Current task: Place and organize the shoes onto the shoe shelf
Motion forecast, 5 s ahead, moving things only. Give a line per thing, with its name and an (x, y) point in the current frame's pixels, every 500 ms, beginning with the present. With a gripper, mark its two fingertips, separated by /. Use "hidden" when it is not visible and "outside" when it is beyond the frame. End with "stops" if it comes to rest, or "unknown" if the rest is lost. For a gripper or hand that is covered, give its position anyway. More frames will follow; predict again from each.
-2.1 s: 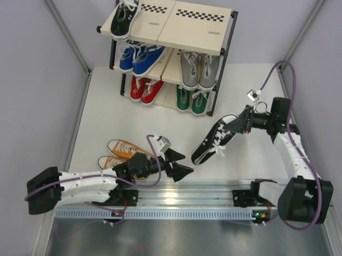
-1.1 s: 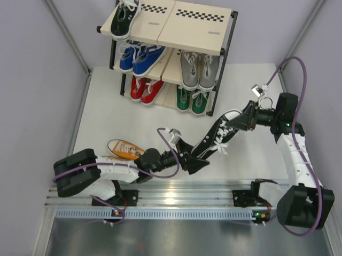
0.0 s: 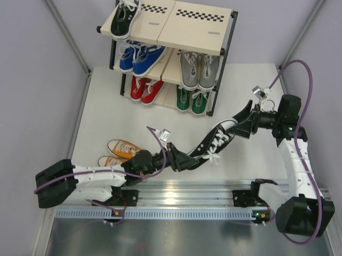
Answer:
black sneaker: (212, 144) (200, 144) (195, 121) (185, 68) (170, 46) (154, 28) (148, 22) stops
robot's left gripper: (196, 158)/(199, 160) (184, 157)/(187, 158) (176, 137)/(180, 138) (165, 84)/(169, 82) (143, 46)/(145, 40) (139, 37)/(141, 29) (136, 38)/(138, 30) (134, 40)/(136, 19) (133, 40)/(134, 22) (135, 37)/(135, 28) (135, 45)/(137, 27)
robot's right gripper: (226, 130)/(226, 122) (234, 124)/(240, 112) (236, 129)/(244, 118) stops

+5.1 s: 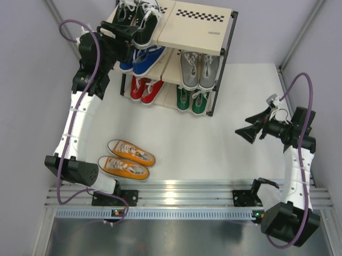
robot's left gripper: (134, 46)/(137, 28) (121, 44)/(131, 29) (110, 39)/(119, 33) (117, 42)/(123, 38) (113, 38)/(119, 34) (113, 41)/(120, 36) (138, 50)/(139, 50) (141, 44)/(141, 44) (135, 46)/(136, 46) (126, 65)/(137, 59) (126, 137)/(135, 125)

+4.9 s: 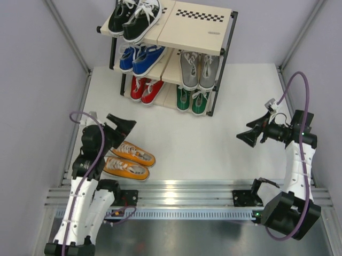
orange sneaker: (131, 153) (131, 153) (133, 150) (161, 149) (198, 162) (216, 164) (219, 161) (220, 159) (220, 162) (213, 160) (204, 146)
robot's left gripper: (126, 133)/(134, 122) (126, 158)/(134, 144) (130, 153)/(131, 152) (152, 145)/(152, 145) (193, 167)/(193, 167) (213, 163)/(213, 164) (212, 159)/(219, 164) (199, 154)/(206, 164) (216, 159)/(219, 166) (211, 160)/(212, 161) (200, 148)/(202, 148)
robot's right gripper: (237, 135)/(246, 124) (237, 135)/(246, 125) (237, 135)/(246, 125) (228, 142)/(235, 128) (217, 142)/(223, 129) (215, 139)/(228, 133) (217, 138)/(219, 136) (218, 137)/(218, 134) (217, 141)/(216, 137) (219, 147)/(219, 132) (220, 159)/(222, 138)

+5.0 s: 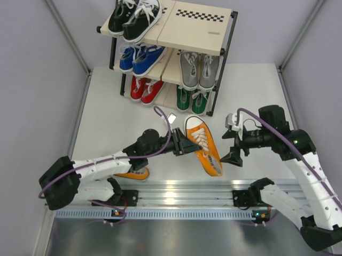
orange sneaker: (204, 145) (206, 142) (206, 140) (207, 132) (210, 92) (214, 30) (219, 20) (220, 18) (213, 27) stops
robot's left gripper: (200, 148)/(202, 147) (202, 145)/(204, 144) (201, 142)/(203, 141) (193, 139)/(197, 140) (159, 140)/(165, 145) (148, 144)/(157, 147) (146, 145)/(155, 146) (144, 145)/(152, 146) (144, 145)/(152, 146) (145, 141)/(156, 142) (129, 149)/(143, 141)
robot's right gripper: (219, 159)/(222, 138) (213, 153)/(218, 135) (215, 145)/(215, 144) (219, 139)/(219, 138) (221, 104)/(221, 104) (219, 42)/(220, 42) (220, 32)/(220, 33) (221, 30)/(222, 31) (218, 23)/(223, 25) (220, 22)/(230, 23) (218, 119)/(228, 99)

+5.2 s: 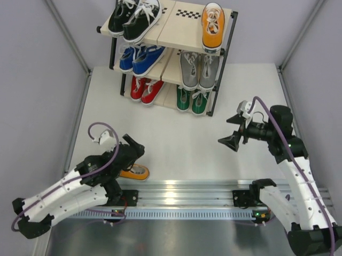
orange sneaker: (123, 168) (124, 168) (133, 160) (163, 151) (199, 155) (217, 152) (221, 150) (224, 148) (223, 145) (223, 143) (219, 143)
robot's left gripper: (128, 158)/(142, 147) (131, 167)/(141, 155) (138, 162)/(138, 162) (164, 156)/(164, 156) (209, 169)/(209, 169) (219, 166)/(219, 166) (222, 165)/(222, 165) (207, 151)/(214, 162) (205, 157)/(215, 165) (210, 155)/(215, 159) (206, 155)/(206, 155)
robot's right gripper: (218, 139)/(226, 120) (223, 142)/(231, 124) (224, 141)/(233, 124) (224, 146)/(229, 129) (220, 133)/(230, 125) (221, 127)/(236, 124) (220, 129)/(223, 128) (225, 126)/(226, 124) (226, 121)/(226, 119) (227, 118)/(228, 117) (227, 122)/(229, 117)

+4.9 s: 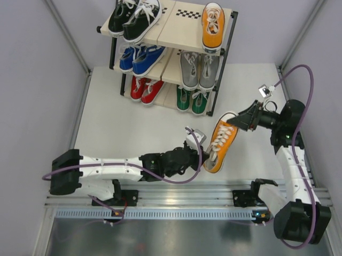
orange sneaker: (221, 142) (205, 149) (195, 100) (190, 40) (188, 18) (188, 20) (185, 23) stops
robot's left gripper: (209, 155)/(209, 155) (187, 149)/(187, 149) (171, 111)/(171, 111) (167, 56)/(167, 56) (171, 24)/(171, 24) (172, 24)/(172, 24) (166, 15)/(176, 11) (166, 13)/(178, 9) (163, 29)/(168, 29) (173, 49)/(175, 49) (186, 49)/(188, 49)
robot's right gripper: (227, 120)/(228, 118) (239, 121)/(246, 108) (240, 127)/(247, 117) (239, 130)/(247, 119) stops

